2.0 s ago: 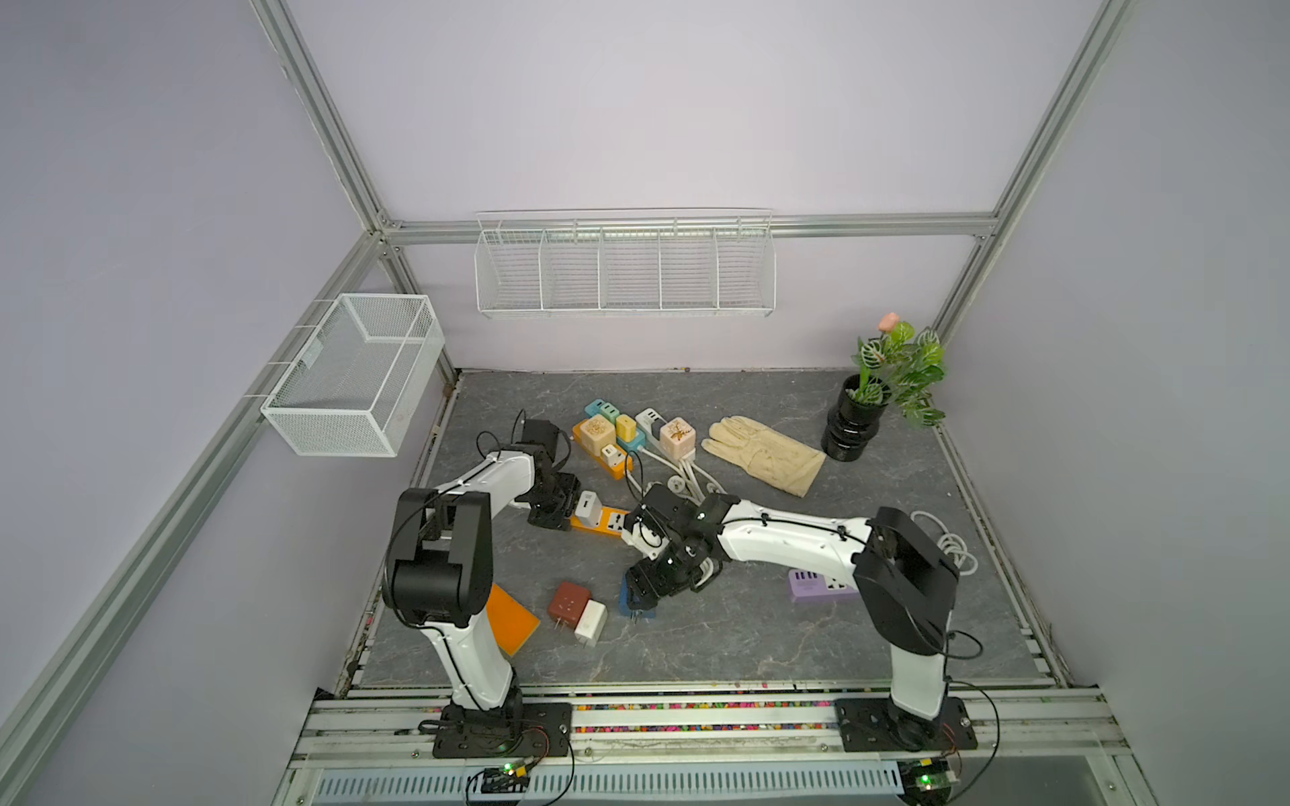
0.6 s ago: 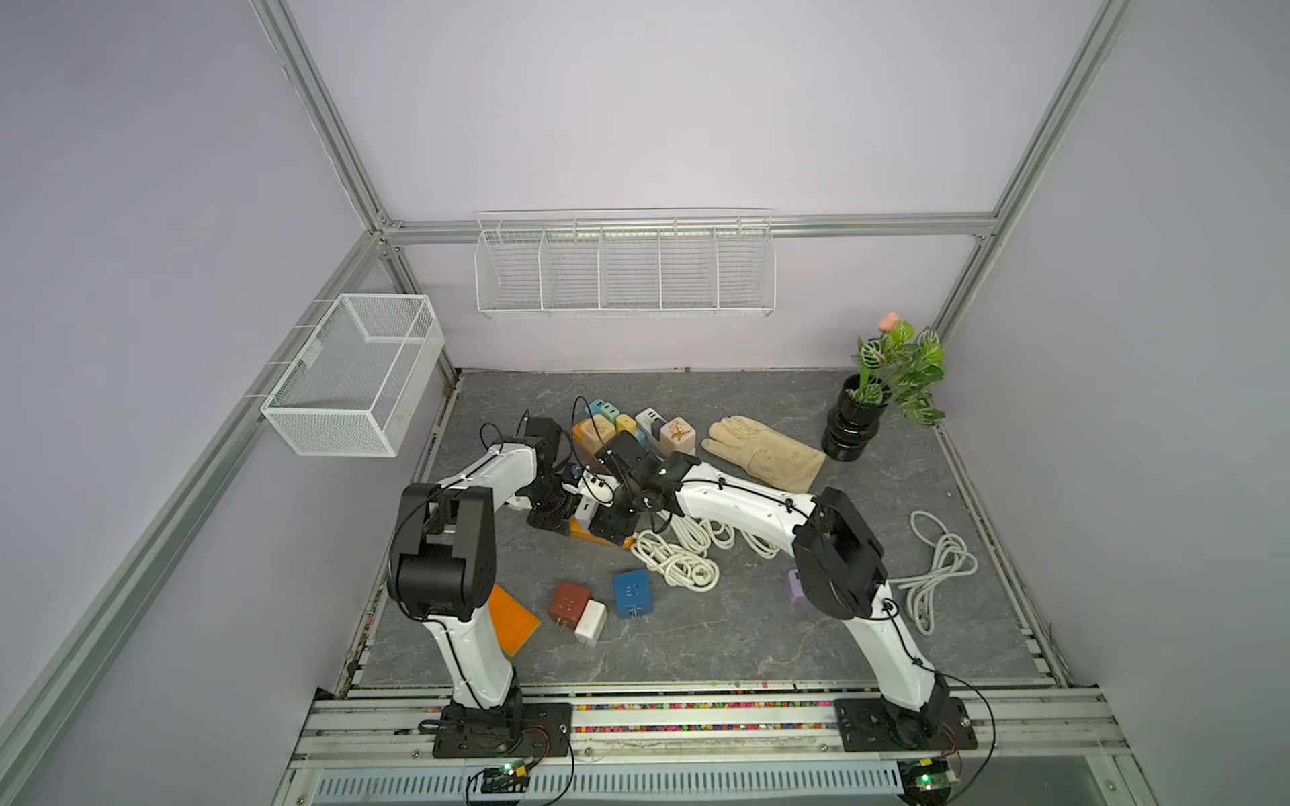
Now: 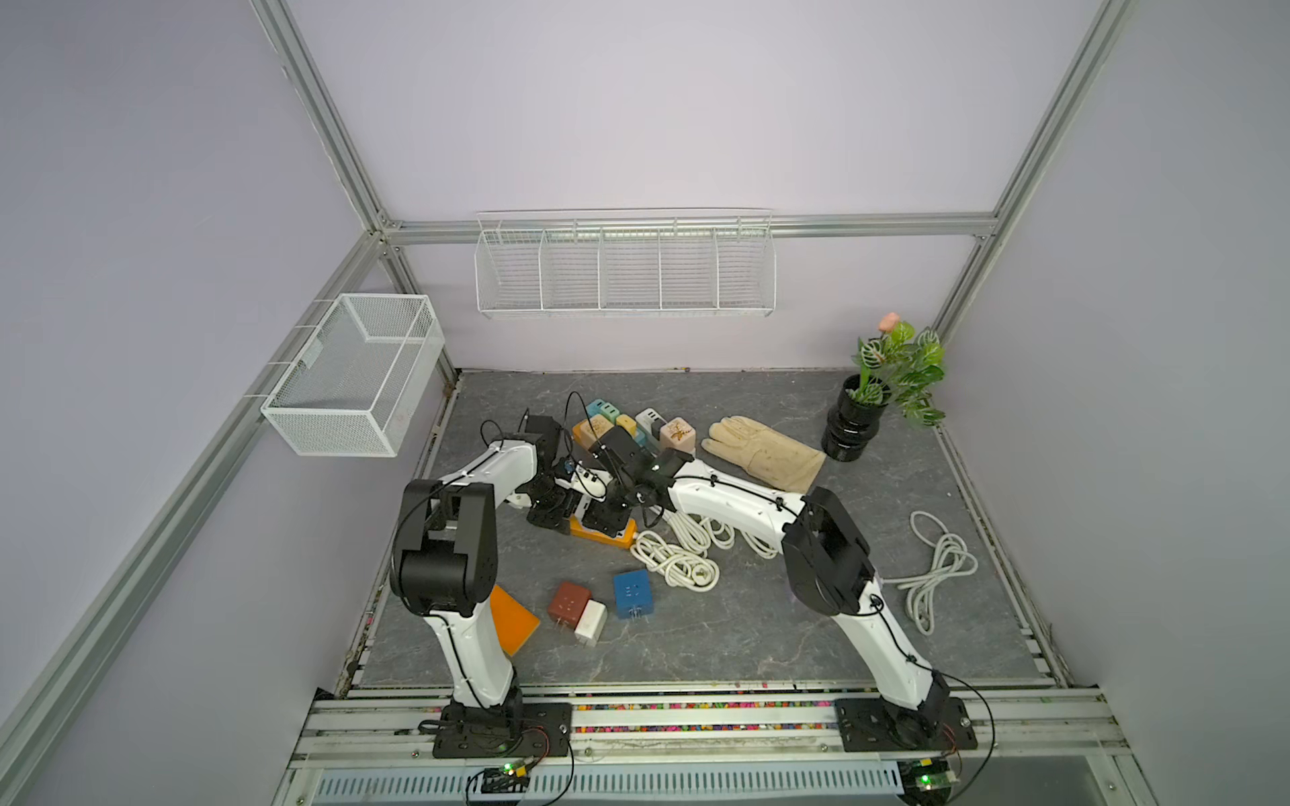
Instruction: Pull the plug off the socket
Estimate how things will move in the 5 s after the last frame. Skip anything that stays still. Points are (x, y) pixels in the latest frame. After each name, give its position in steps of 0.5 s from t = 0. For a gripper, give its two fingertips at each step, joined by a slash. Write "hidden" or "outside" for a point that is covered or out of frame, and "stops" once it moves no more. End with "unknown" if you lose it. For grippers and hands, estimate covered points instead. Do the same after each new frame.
white square charger plug: (584, 508) (583, 506) (580, 506) (584, 507) (587, 507) (590, 505) (588, 503) (591, 498) (603, 491) (632, 507) (694, 598)
robot's right gripper: (586, 525)/(600, 491) (584, 521)/(594, 498) (581, 527)/(598, 489) (576, 524)/(593, 486) (597, 537)/(615, 496) (583, 516)/(603, 475) (581, 525)/(597, 491) (582, 517)/(594, 493) (585, 507)/(598, 486) (619, 509)/(637, 490) (692, 600)/(719, 595)

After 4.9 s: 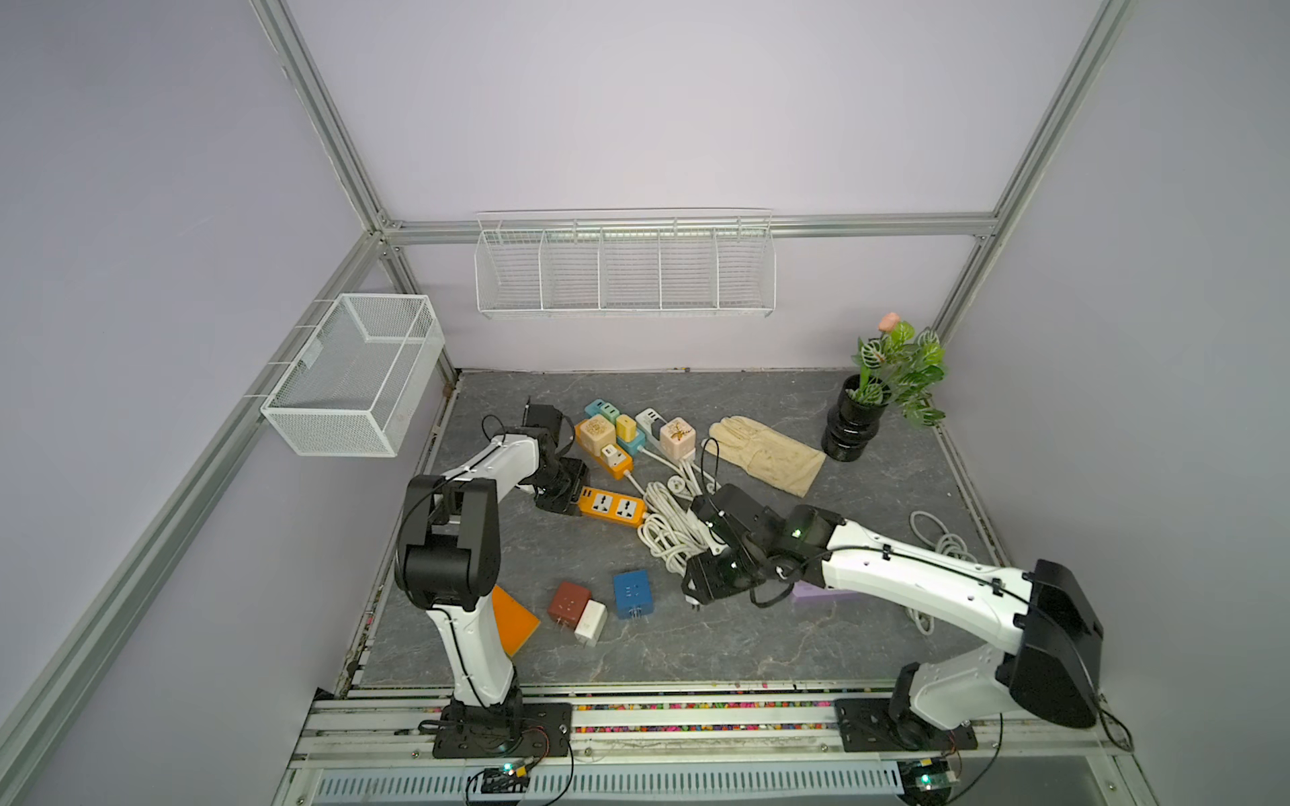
white square charger plug: (693, 592) (697, 623) (674, 626) stops
orange power strip: (607, 506) (607, 506) (607, 507) (607, 508) (606, 511) (608, 513) (680, 499) (766, 492) (793, 501) stops
robot's left gripper: (580, 513)/(588, 490) (580, 514)/(588, 491) (580, 515)/(588, 492) (580, 517)/(587, 494) (579, 519)/(587, 496) (579, 521)/(588, 499) (643, 505)/(654, 480) (745, 484)/(756, 461) (756, 505)/(769, 482) (745, 498)/(765, 466) (673, 420)/(692, 381)
robot's right gripper: (685, 589)/(711, 580) (682, 616)/(711, 618) (658, 623)/(692, 629) (656, 614)/(708, 622) (685, 566)/(727, 585) (713, 580)/(717, 581) (812, 548)/(817, 550) (913, 540)/(918, 542) (924, 545)/(929, 546) (924, 535)/(934, 538) (883, 491)/(938, 505)

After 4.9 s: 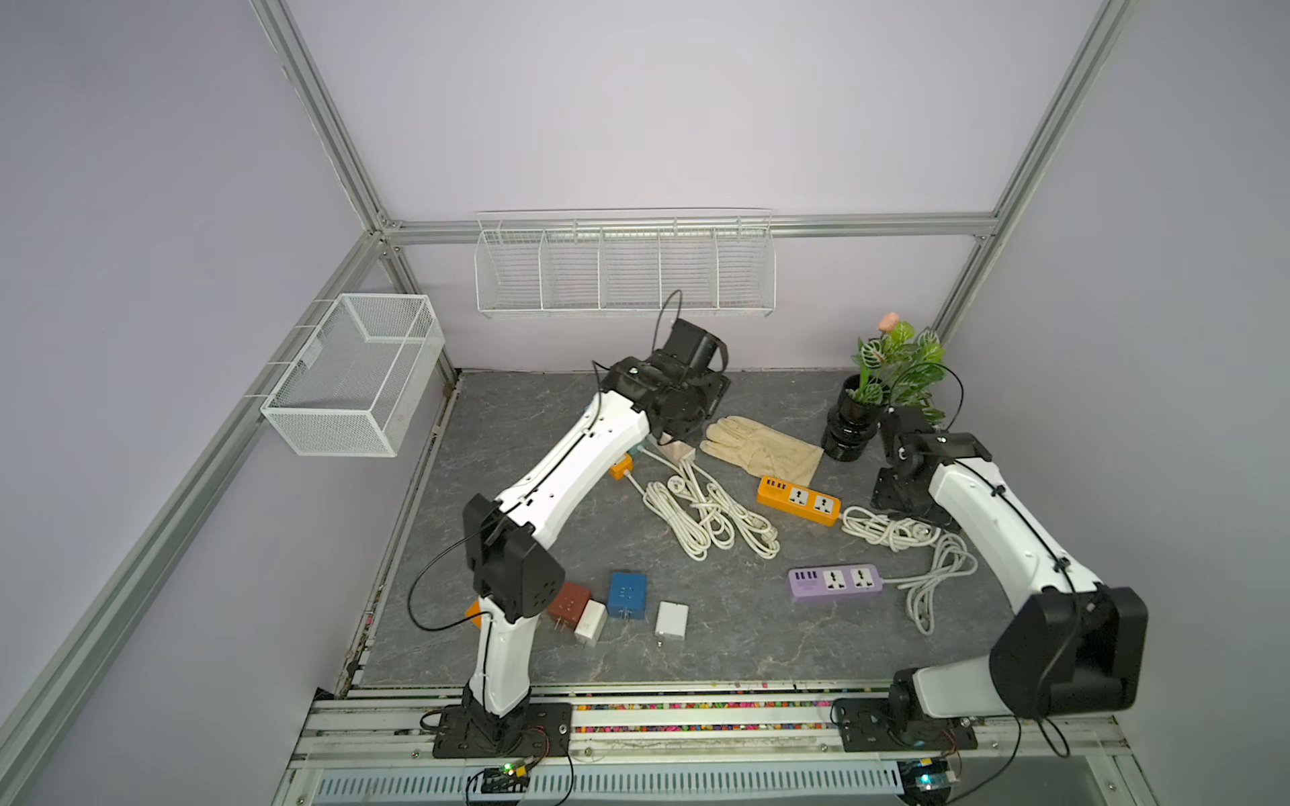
orange power strip: (601, 449) (601, 449) (601, 449) (601, 449) (601, 449) (601, 449) (600, 451) (590, 461) (573, 486) (564, 506) (566, 508)
beige cube adapter: hidden hidden (597, 433) (597, 433) (597, 433) (596, 434) (593, 436) (582, 445) (565, 470) (558, 492) (560, 492)
robot's left gripper: (700, 428)/(720, 391) (583, 439)/(600, 399) (540, 453)/(558, 411) (538, 491)/(561, 452) (531, 493)/(556, 453) (527, 490)/(553, 449) (527, 491)/(553, 451) (525, 492)/(551, 452) (517, 501)/(538, 456) (524, 520)/(542, 477) (529, 522)/(545, 479)
robot's right gripper: (895, 503)/(950, 518) (786, 483)/(837, 477) (656, 470)/(694, 451) (601, 461)/(637, 440) (606, 469)/(639, 447) (608, 464)/(636, 448) (610, 469)/(632, 456) (603, 479)/(622, 466) (589, 512)/(604, 494) (603, 541)/(617, 524) (617, 558)/(631, 538)

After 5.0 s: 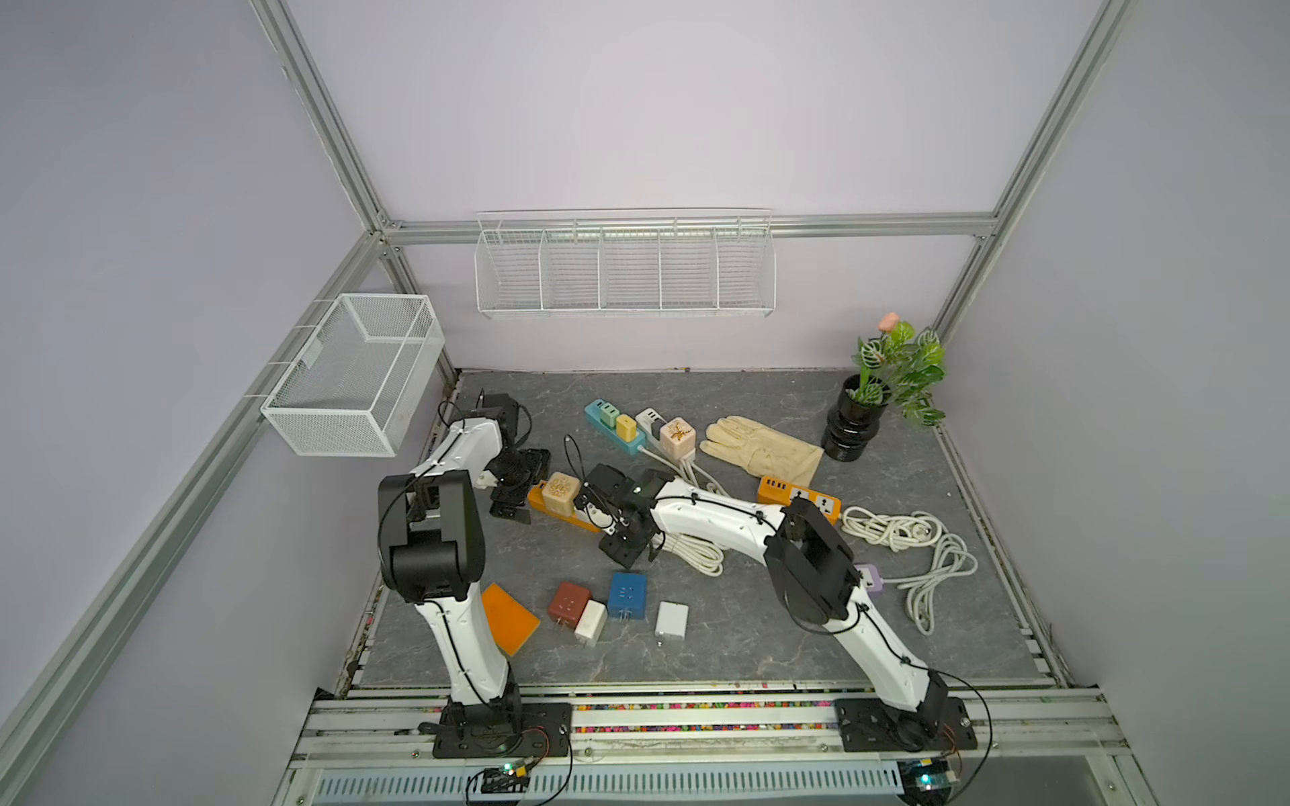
orange power strip: (566, 508) (566, 508) (578, 511) (608, 517) (613, 522) stops
small white plug: hidden (584, 506) (597, 511) (625, 518) hidden hidden hidden hidden (701, 596) (699, 633) (684, 618)
beige cube adapter: (560, 492) (560, 494) (571, 499) (600, 505) (607, 512) stops
robot's left gripper: (529, 522)/(545, 479) (537, 518)/(548, 488) (551, 518)/(559, 497) (580, 524)/(589, 502) stops
robot's right gripper: (617, 558)/(631, 538) (619, 554)/(645, 519) (662, 536)/(694, 506) (647, 546)/(668, 518) (628, 531)/(642, 510) (630, 536)/(641, 518) (629, 529)/(636, 518) (632, 524)/(640, 514) (698, 592)/(708, 584) (696, 626)/(706, 624) (671, 615)/(699, 609)

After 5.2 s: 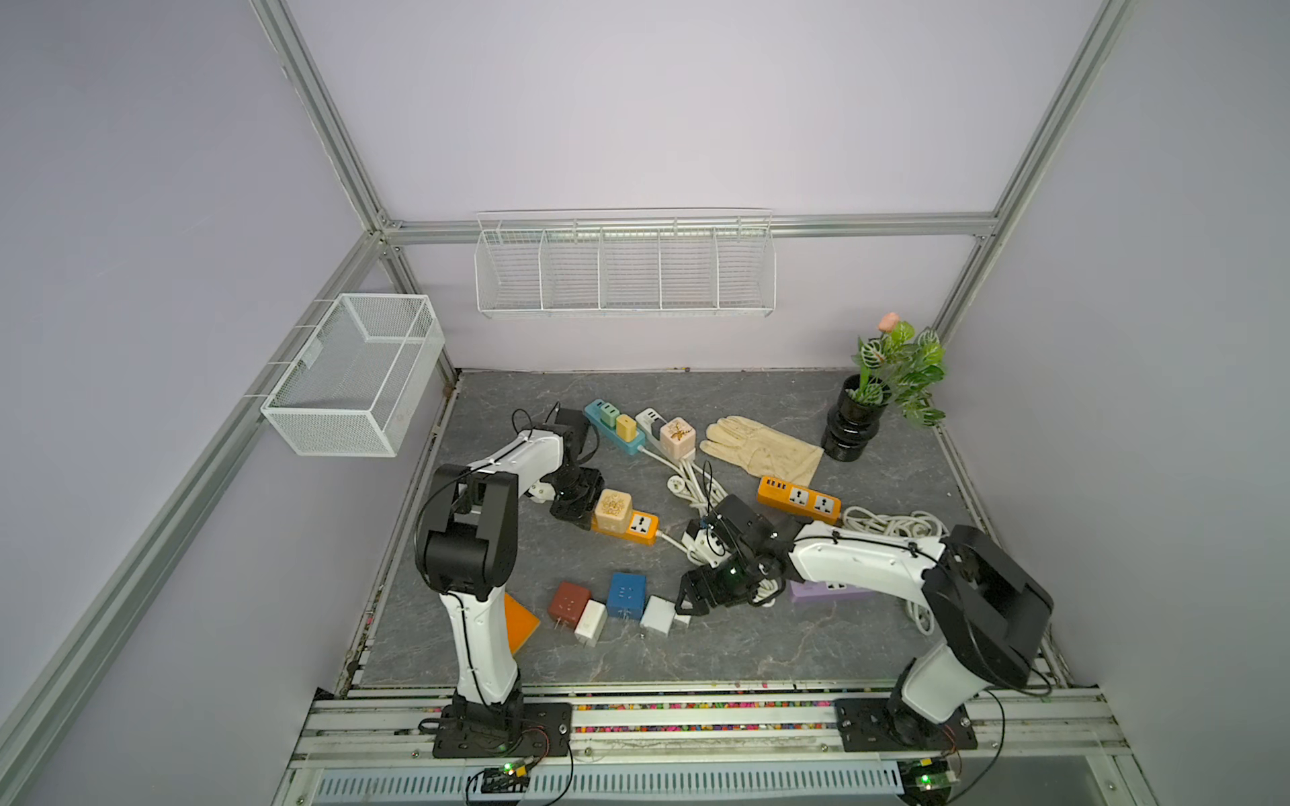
robot's right gripper: (678, 611)/(710, 602) (671, 559)/(700, 527) (622, 535)/(642, 496) (604, 526)/(620, 490) (608, 527)/(619, 501) (609, 528)/(620, 502) (613, 529)/(625, 504) (621, 533)/(633, 505) stops

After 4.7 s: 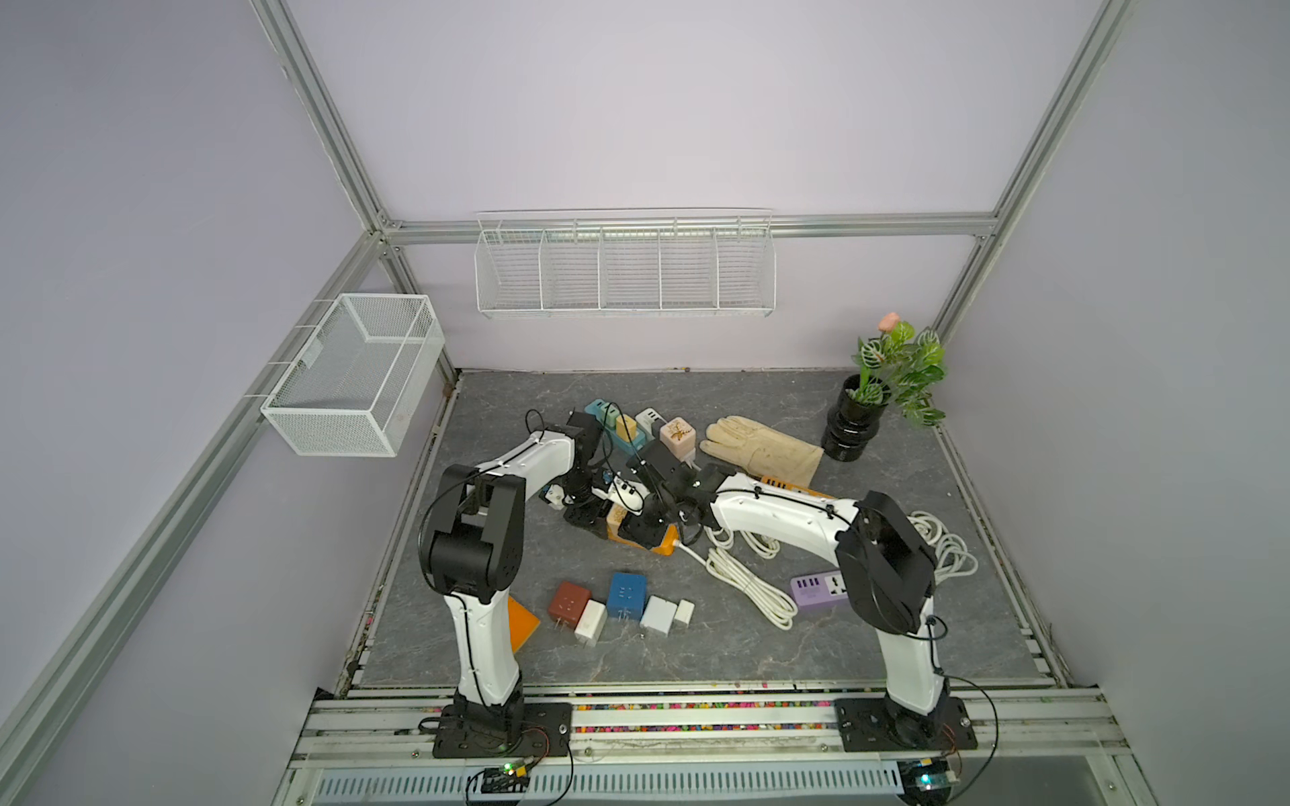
orange power strip: (639, 532) (639, 536) (641, 534) (639, 532) (633, 528) (629, 520) (618, 532) (612, 543) stops
beige cube adapter: (625, 520) (627, 518) (627, 518) (625, 514) (621, 510) (641, 530) (695, 598) (705, 622) stops
robot's left gripper: (605, 535)/(615, 513) (605, 537)/(615, 516) (607, 536)/(617, 515) (606, 533)/(616, 511) (600, 528)/(610, 506) (596, 522)/(606, 500) (587, 536)/(595, 514) (577, 550)/(586, 527) (575, 553)/(583, 530) stops
robot's right gripper: (621, 534)/(634, 507) (622, 533)/(637, 509) (622, 533)/(636, 506) (619, 529)/(634, 503) (614, 527)/(630, 503) (635, 543)/(653, 524) (703, 623)/(727, 618) (697, 629)/(721, 628) (687, 624)/(718, 626) (703, 629)/(744, 628) (709, 584)/(753, 572)

